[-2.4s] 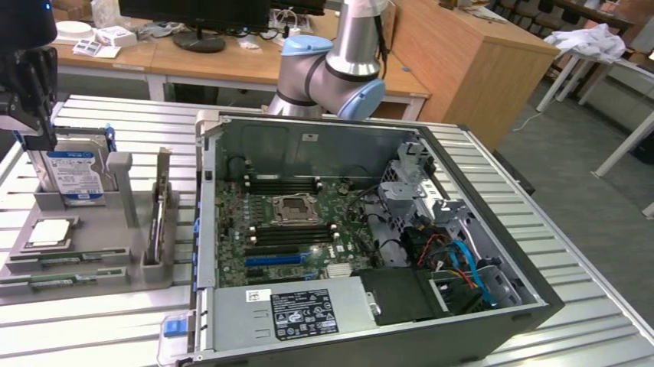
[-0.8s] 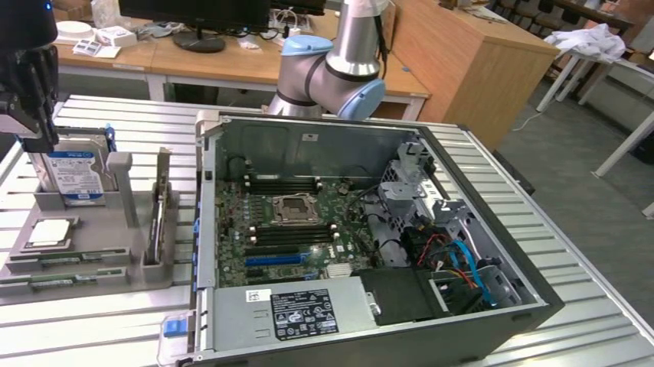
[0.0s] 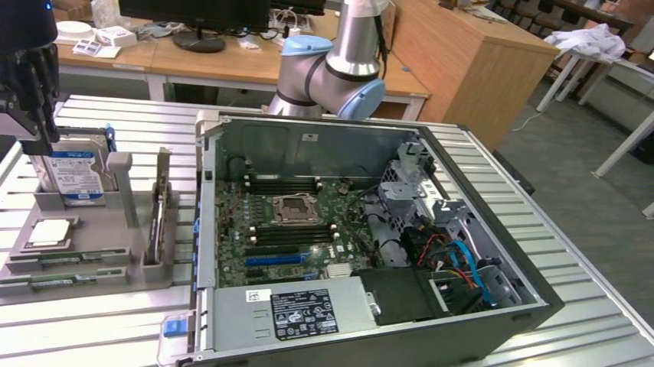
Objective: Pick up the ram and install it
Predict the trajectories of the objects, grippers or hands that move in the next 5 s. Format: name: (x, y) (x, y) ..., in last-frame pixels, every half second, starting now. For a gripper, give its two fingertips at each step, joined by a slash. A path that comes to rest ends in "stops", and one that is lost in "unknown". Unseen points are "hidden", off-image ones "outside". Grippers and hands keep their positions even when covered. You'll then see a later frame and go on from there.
gripper: (48, 141)/(42, 152) (48, 141)/(42, 152) (48, 141)/(42, 152) (49, 139)/(41, 154) (49, 139)/(40, 154) (49, 139)/(40, 154) (50, 137)/(39, 156) (50, 137)/(39, 156) (52, 142)/(42, 161) (55, 148)/(45, 168) (57, 154)/(47, 174)

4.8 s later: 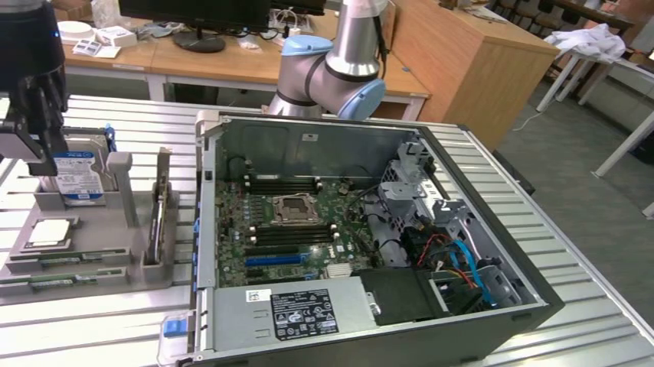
gripper: (56, 152)/(46, 172) (58, 158)/(49, 178) (60, 164)/(51, 184) (62, 170)/(53, 189) (64, 175)/(55, 195) (66, 181)/(57, 201) (68, 186)/(59, 206) (70, 191)/(61, 211) (71, 196)/(63, 216) (73, 200)/(65, 220) (74, 203)/(66, 222)

